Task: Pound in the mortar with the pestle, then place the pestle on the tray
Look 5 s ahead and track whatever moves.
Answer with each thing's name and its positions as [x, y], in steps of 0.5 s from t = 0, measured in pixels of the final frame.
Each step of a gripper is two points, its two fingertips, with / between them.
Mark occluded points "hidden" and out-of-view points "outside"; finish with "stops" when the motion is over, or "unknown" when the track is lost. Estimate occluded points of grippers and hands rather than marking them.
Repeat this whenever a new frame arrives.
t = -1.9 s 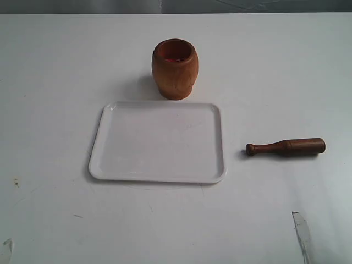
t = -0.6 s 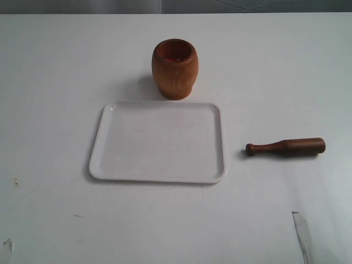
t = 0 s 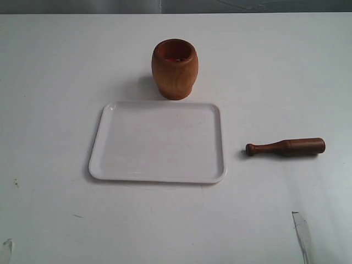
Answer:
robot's right gripper: outside outside outside outside outside outside outside [288, 110]/[288, 110] [267, 152]/[261, 128] [268, 157]/[264, 139] [269, 161]/[266, 142]

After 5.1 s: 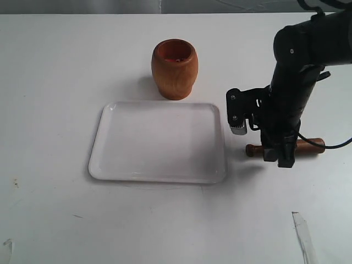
brown wooden pestle: [287, 147] [288, 150] [263, 66] [236, 5] [185, 17] [175, 25] [174, 16] [174, 7] [173, 25] [175, 5] [173, 19]
robot's right gripper: [269, 162]/[266, 143] [264, 157]/[262, 148] [237, 75]/[242, 65] outside outside outside [162, 26]/[171, 22] outside [164, 21]/[172, 16] outside [165, 26]/[174, 21]

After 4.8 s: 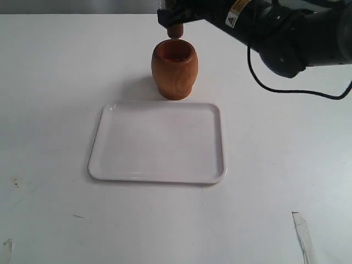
brown wooden pestle: [173, 5] [173, 38] [173, 33] [174, 28] [174, 23] [180, 42] [185, 60] [185, 88] [174, 129] [176, 138] [178, 144]
robot's right gripper: outside [164, 22]/[173, 17] outside [164, 26]/[173, 22] outside outside [130, 97]/[134, 85] [174, 109]/[175, 97] [152, 137]/[153, 126] [168, 127]/[172, 92] [169, 38]/[189, 0]

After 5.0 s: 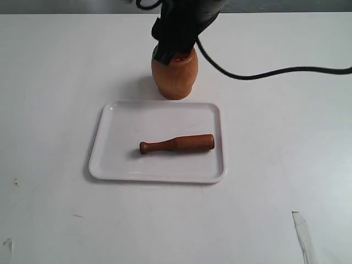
robot's right gripper: [169, 38]/[189, 0] outside [284, 14]/outside outside outside outside [307, 197]/[307, 197] [309, 195]/[309, 195] outside stops

